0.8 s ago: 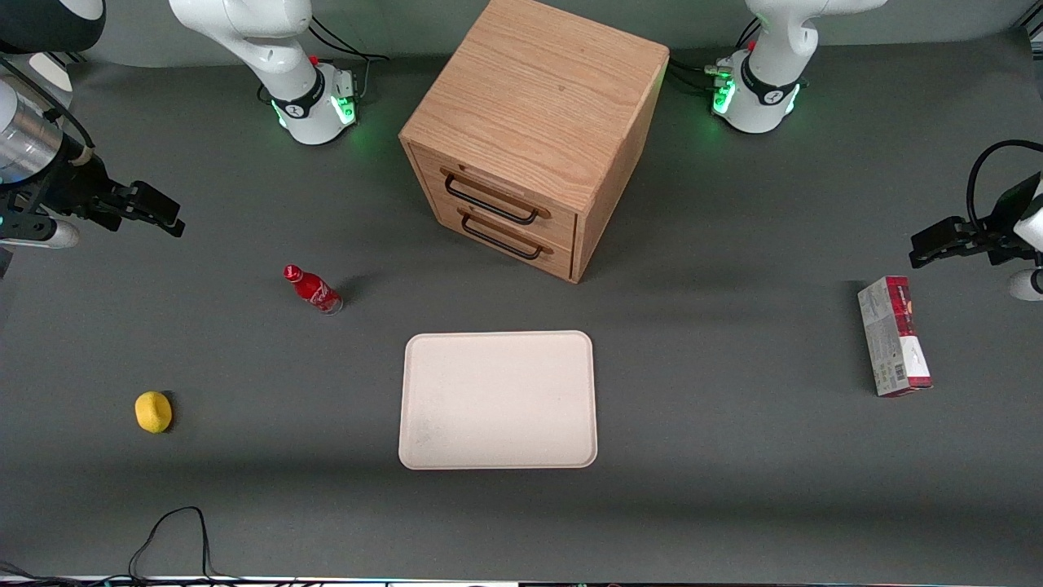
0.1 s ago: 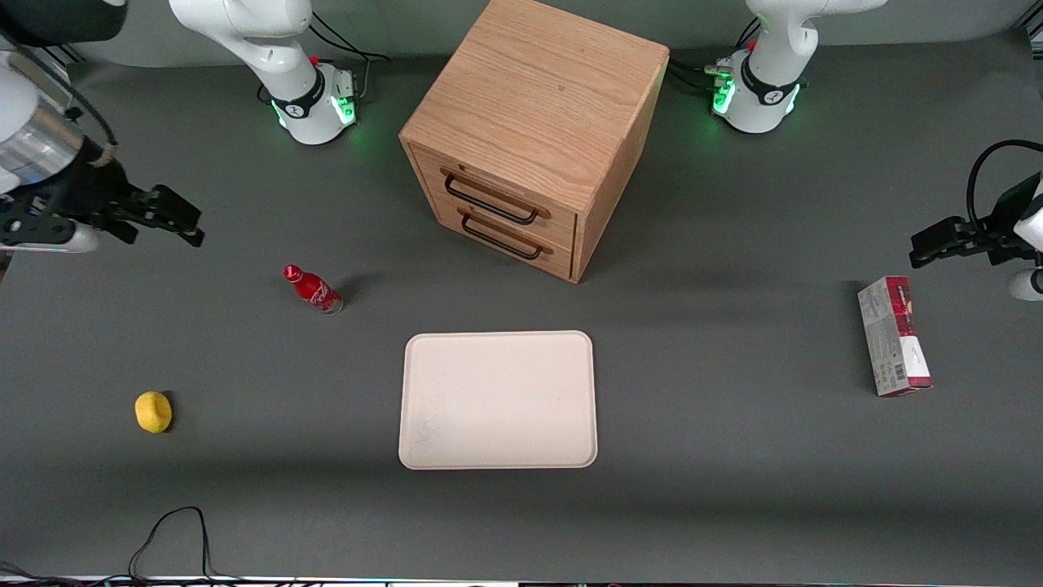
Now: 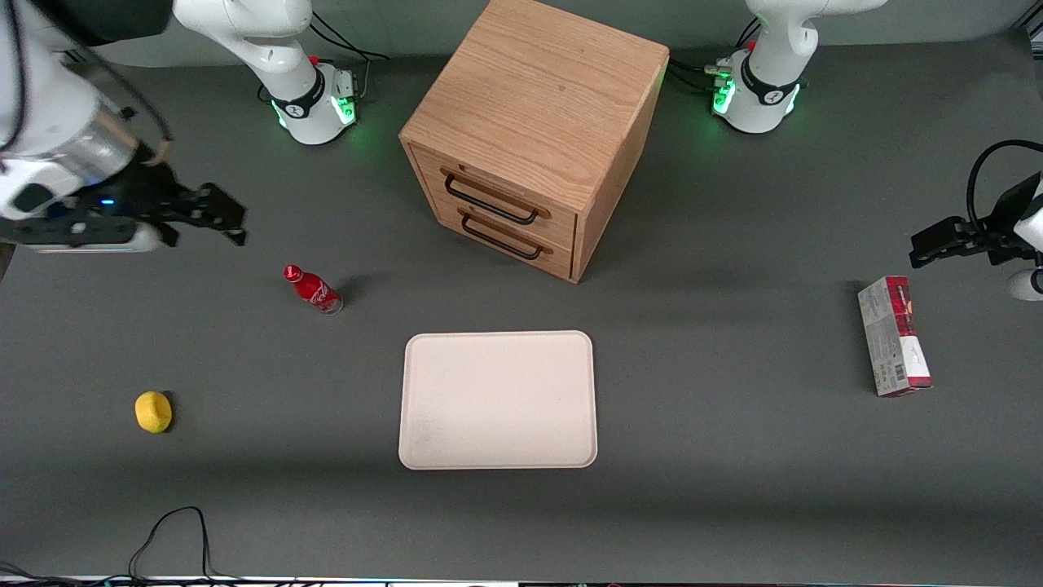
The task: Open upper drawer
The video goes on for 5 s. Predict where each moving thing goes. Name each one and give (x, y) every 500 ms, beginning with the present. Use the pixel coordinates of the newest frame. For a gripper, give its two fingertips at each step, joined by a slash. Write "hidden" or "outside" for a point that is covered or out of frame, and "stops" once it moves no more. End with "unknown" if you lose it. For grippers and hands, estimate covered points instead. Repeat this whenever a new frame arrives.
wooden upper drawer with black handle: (523, 142) (523, 142) (523, 142) (523, 142) (523, 142) (523, 142) (523, 142) (523, 142) (523, 142) (523, 142) (509, 169)
gripper: (180, 242)/(243, 241) (336, 218)/(396, 196) (401, 229)/(440, 183) (439, 208)/(472, 160) (455, 228)/(482, 181) (457, 247)/(482, 202) (462, 258)/(486, 214) (459, 246)/(483, 199) (465, 241)/(488, 194) (470, 254)/(491, 208) (454, 287)/(477, 243)

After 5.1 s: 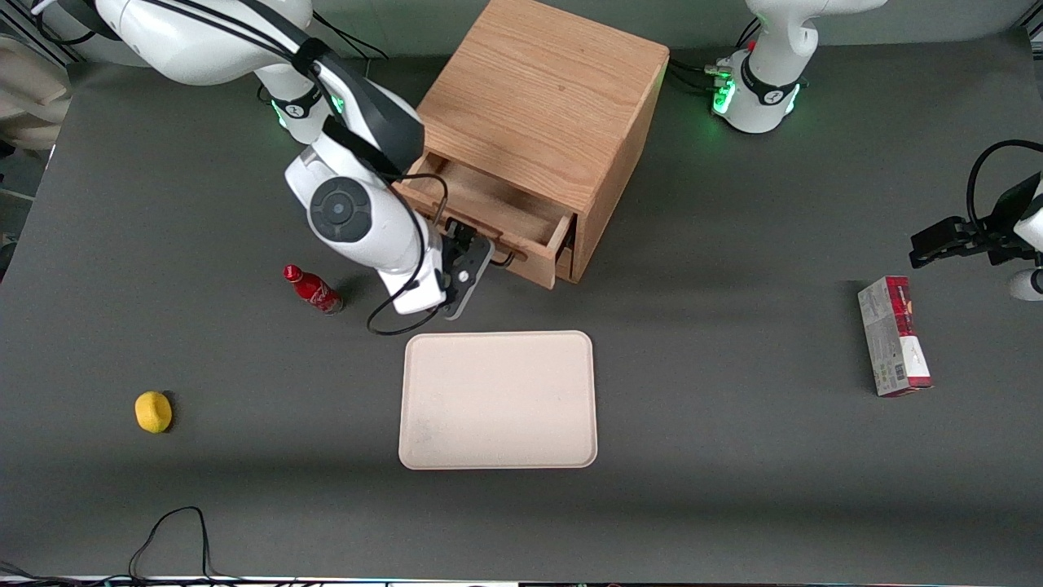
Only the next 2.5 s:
wooden upper drawer with black handle: (505, 176) (485, 214) (476, 230) (463, 254) stops
gripper: (447, 296)/(472, 252) (402, 331)/(433, 287) (386, 346)/(419, 302) (340, 376)/(380, 332) (234, 345)/(288, 309) (142, 248)/(200, 244)

